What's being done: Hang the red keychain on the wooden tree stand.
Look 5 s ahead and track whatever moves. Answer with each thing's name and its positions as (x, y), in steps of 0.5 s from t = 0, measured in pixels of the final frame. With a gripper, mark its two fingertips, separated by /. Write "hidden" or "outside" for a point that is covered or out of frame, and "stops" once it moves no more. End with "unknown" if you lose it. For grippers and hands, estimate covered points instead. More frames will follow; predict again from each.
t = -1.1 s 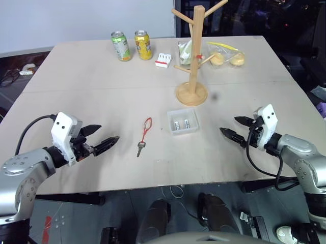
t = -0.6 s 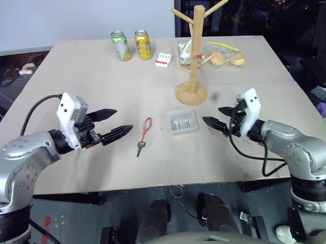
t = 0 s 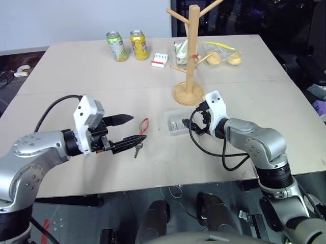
clear plastic box with batteries: (180, 122) (179, 124) (192, 117) (227, 96) (245, 89) (241, 89) hidden hidden hidden hidden hidden
red keychain with key: (142, 138) (141, 138) (141, 138) (140, 138) (139, 139) (138, 140) (144, 137) (143, 137) (142, 138) (139, 136) (142, 128)
left gripper: (134, 117)/(147, 136) (135, 115)/(148, 136) (142, 114)/(156, 133) (171, 101)/(182, 121) (175, 96)/(187, 114) (163, 90)/(177, 108) (121, 125)/(141, 130) (126, 131)/(147, 134) (131, 133)/(153, 133) (133, 132)/(147, 132) (140, 125)/(143, 125)
right gripper: (194, 113)/(182, 120) (187, 118)/(185, 121) (202, 110)/(200, 113) (236, 89)/(234, 91) (254, 77)/(251, 80) (262, 58)/(251, 62) (196, 91)/(187, 111) (196, 97)/(189, 118) (197, 99)/(191, 120) (199, 98)/(192, 118) (202, 92)/(194, 112)

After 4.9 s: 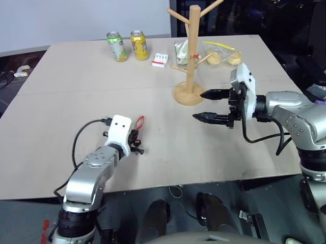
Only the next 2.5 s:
red keychain with key: (137, 134) (162, 104) (187, 74) (194, 63) (193, 69) (192, 72)
left gripper: (135, 131)/(138, 131) (159, 102)/(162, 103) (183, 73)/(185, 75) (190, 62)/(192, 64) (170, 61)/(183, 76) (146, 68)/(163, 85)
right gripper: (200, 95)/(193, 115) (212, 80)/(198, 98) (223, 65)/(204, 80) (233, 57)/(209, 71) (236, 64)/(213, 79) (237, 69)/(218, 85)

